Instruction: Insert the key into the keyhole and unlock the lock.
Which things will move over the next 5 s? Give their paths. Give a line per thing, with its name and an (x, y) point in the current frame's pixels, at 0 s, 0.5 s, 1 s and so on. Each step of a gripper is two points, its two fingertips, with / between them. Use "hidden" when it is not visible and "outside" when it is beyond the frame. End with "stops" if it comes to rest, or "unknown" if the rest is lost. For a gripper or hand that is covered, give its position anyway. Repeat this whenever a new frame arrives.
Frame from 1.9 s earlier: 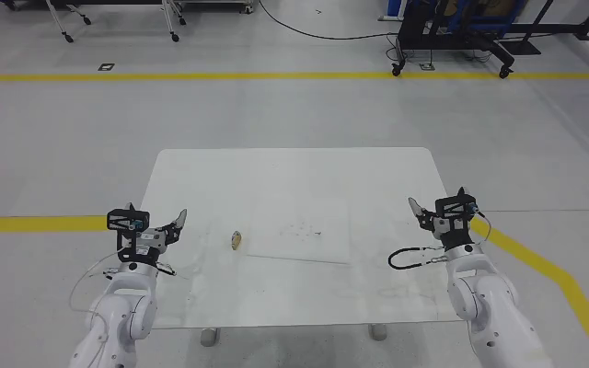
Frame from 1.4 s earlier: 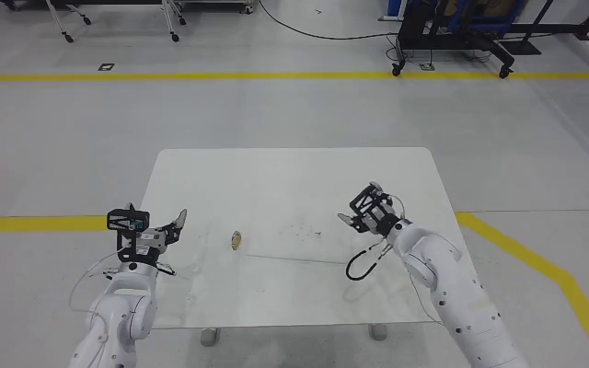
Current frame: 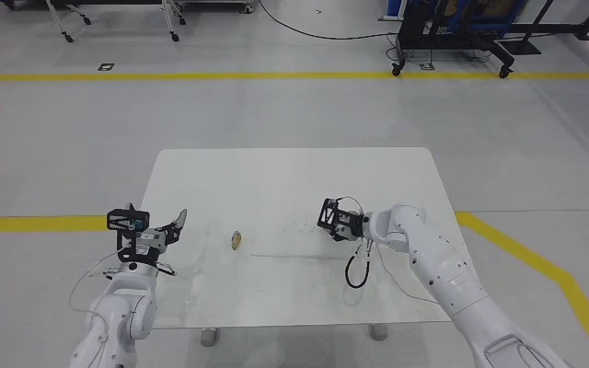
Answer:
small silver key: (318, 231) (325, 227) (325, 227) (325, 227) (325, 227) (331, 219) (336, 213) (334, 210) (322, 200) (310, 190) (298, 188)
flat white sheet: (303, 225) (310, 222) (310, 223) (310, 223) (310, 223) (313, 224) stops
robot's left gripper: (131, 206)/(191, 212) (131, 206)/(191, 212) (151, 203)/(210, 216) (247, 195)/(286, 232) (267, 203)/(297, 237) (266, 208)/(296, 240) (266, 199)/(301, 230) (216, 173)/(268, 200) (192, 195)/(226, 190) (221, 195)/(237, 190) (244, 199)/(247, 195)
robot's right gripper: (321, 225)/(321, 225) (328, 223)/(329, 223) (328, 223)/(329, 223) (328, 223)/(329, 223) (328, 223)/(329, 223) (328, 223)/(329, 223) (336, 210)/(336, 210) (336, 211)/(336, 210) (314, 193)/(314, 193) (308, 183)/(308, 183) (302, 183)/(302, 183)

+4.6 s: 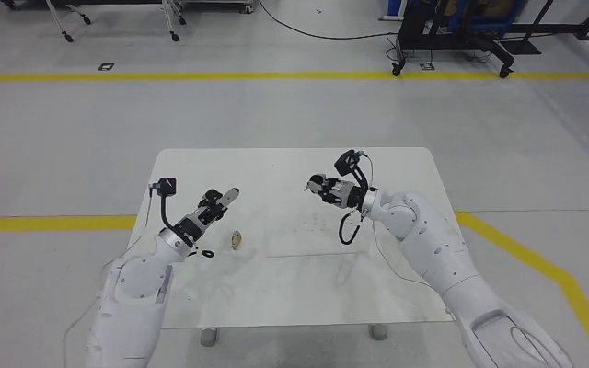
small silver key: (307, 188) (295, 190) (281, 197) (278, 200) (282, 203) (285, 209) (287, 215) (290, 222) (297, 215) (302, 212) (302, 212)
robot's left gripper: (221, 195)/(237, 190) (252, 201)/(257, 200) (271, 200)/(276, 200) (276, 201)/(277, 201) (276, 203)/(276, 203) (285, 220)/(285, 220) (288, 225)/(288, 225) (280, 218)/(286, 219) (220, 209)/(252, 224) (207, 215)/(246, 234) (223, 229)/(250, 249)
robot's right gripper: (308, 183)/(308, 183) (295, 186)/(295, 186) (282, 193)/(282, 193) (278, 195)/(278, 196) (284, 196)/(281, 200) (292, 213)/(291, 216) (289, 225)/(289, 225) (292, 222)/(292, 222) (305, 210)/(305, 210) stops

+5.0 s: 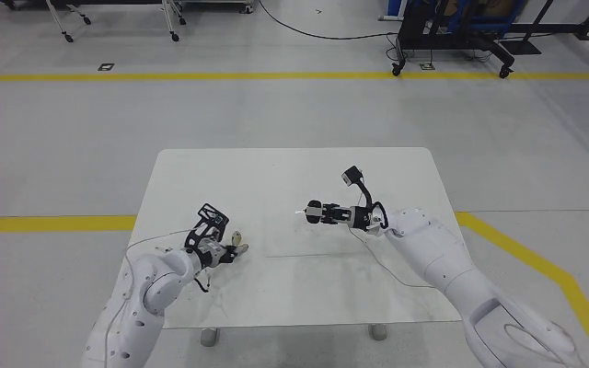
brass padlock: (237, 240) (236, 240) (236, 239) (237, 236) (237, 232) (240, 230) (240, 230) (240, 229) (239, 229) (239, 229) (246, 231)
robot's left gripper: (223, 229)/(250, 249) (239, 231)/(244, 235) (237, 228)/(238, 229) (230, 227)/(243, 235) (237, 228)/(237, 228) (232, 220)/(248, 228) (239, 222)/(243, 225) (243, 222)/(244, 222) (239, 222)/(245, 226) (239, 224)/(239, 225) (246, 221)/(247, 221)

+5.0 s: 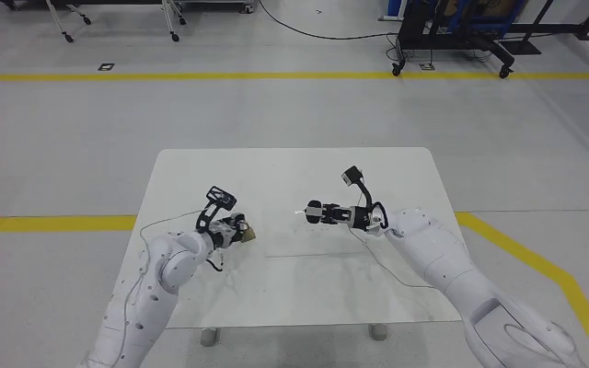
small silver key: (302, 212) (302, 212) (292, 201) (292, 196) (292, 193) (292, 193) (291, 192) (283, 187) (273, 186) (270, 186) (266, 187)
brass padlock: (246, 231) (249, 223) (248, 201) (249, 197) (250, 195) (250, 195) (260, 200) (262, 180) (257, 178) stops
robot's left gripper: (246, 221)/(247, 221) (250, 214)/(250, 214) (248, 196)/(248, 196) (256, 189)/(256, 188) (256, 189)/(256, 188) (256, 189)/(256, 188) (265, 193)/(265, 193) (264, 172)/(264, 172) (258, 168)/(258, 168) stops
robot's right gripper: (305, 210)/(305, 210) (305, 210)/(305, 210) (293, 199)/(293, 199) (294, 192)/(294, 192) (294, 192)/(294, 192) (294, 192)/(294, 192) (293, 192)/(293, 192) (286, 187)/(286, 187) (276, 186)/(276, 186) (273, 186)/(273, 186) (268, 188)/(268, 188)

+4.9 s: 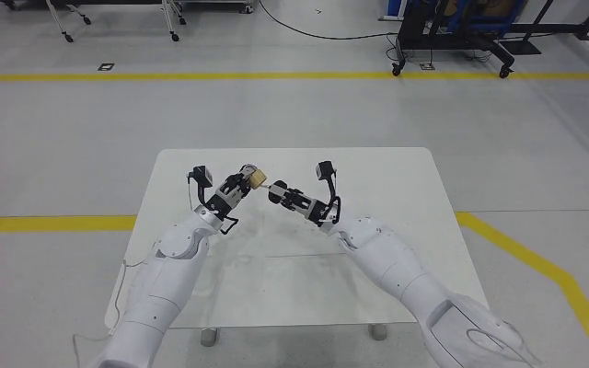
small silver key: (267, 187) (264, 190) (266, 189) (267, 191) (269, 195) (268, 194) (267, 195) (267, 196) (268, 198) (270, 203) (269, 213)
brass padlock: (255, 177) (255, 176) (257, 176) (259, 178) (260, 185) (259, 183) (258, 183) (259, 183) (261, 185) (259, 187) (260, 193)
robot's left gripper: (256, 166)/(256, 166) (256, 166)/(256, 166) (258, 167)/(258, 167) (259, 170)/(259, 170) (262, 174)/(262, 174) (258, 171)/(258, 171) (260, 173)/(260, 173) (260, 174)/(261, 173) (263, 175)/(263, 175) (263, 179)/(263, 179) (262, 185)/(262, 185)
robot's right gripper: (269, 187)/(269, 187) (263, 195)/(263, 195) (264, 192)/(264, 192) (265, 197)/(265, 197) (267, 200)/(267, 200) (268, 199)/(268, 199) (266, 200)/(266, 200) (265, 201)/(265, 202) (264, 203)/(264, 203) (264, 208)/(264, 208) (268, 219)/(268, 219)

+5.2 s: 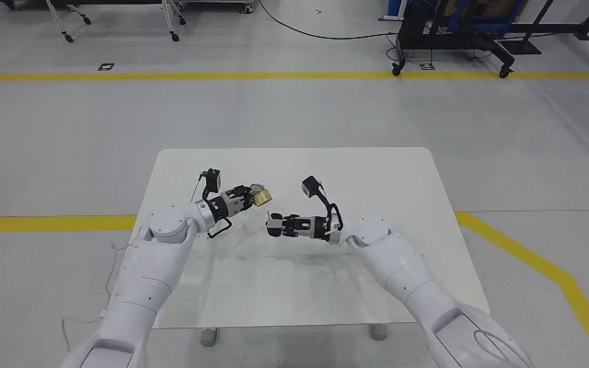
small silver key: (269, 217) (270, 214) (269, 212) (269, 211) (271, 211) (272, 211) (272, 210) (273, 209) stops
robot's left gripper: (264, 187)/(264, 187) (267, 188)/(267, 187) (268, 189)/(268, 189) (269, 191)/(269, 191) (272, 195)/(272, 195) (273, 197)/(273, 196) (274, 197)/(274, 197) (272, 195)/(272, 194) stops
robot's right gripper: (266, 223)/(266, 223) (266, 220)/(266, 220) (265, 218)/(265, 218) (266, 216)/(266, 216) (269, 215)/(269, 215) (269, 213)/(269, 214) (269, 212)/(270, 212) (270, 212)/(271, 212) (270, 210)/(272, 214) (271, 211)/(271, 211) (271, 208)/(271, 208)

